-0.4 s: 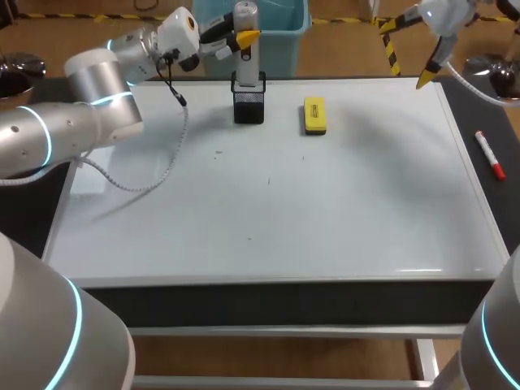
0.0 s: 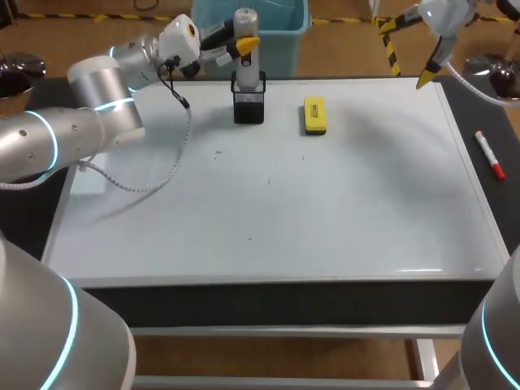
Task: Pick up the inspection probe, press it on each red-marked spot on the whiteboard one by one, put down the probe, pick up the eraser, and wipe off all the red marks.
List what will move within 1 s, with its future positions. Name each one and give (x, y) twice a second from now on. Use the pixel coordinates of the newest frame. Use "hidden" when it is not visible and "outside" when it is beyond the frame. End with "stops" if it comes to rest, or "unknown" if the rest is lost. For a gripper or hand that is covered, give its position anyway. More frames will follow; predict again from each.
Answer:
silver inspection probe: (247, 50) (249, 65) (251, 77)
robot's left gripper: (251, 28) (253, 42) (256, 55)

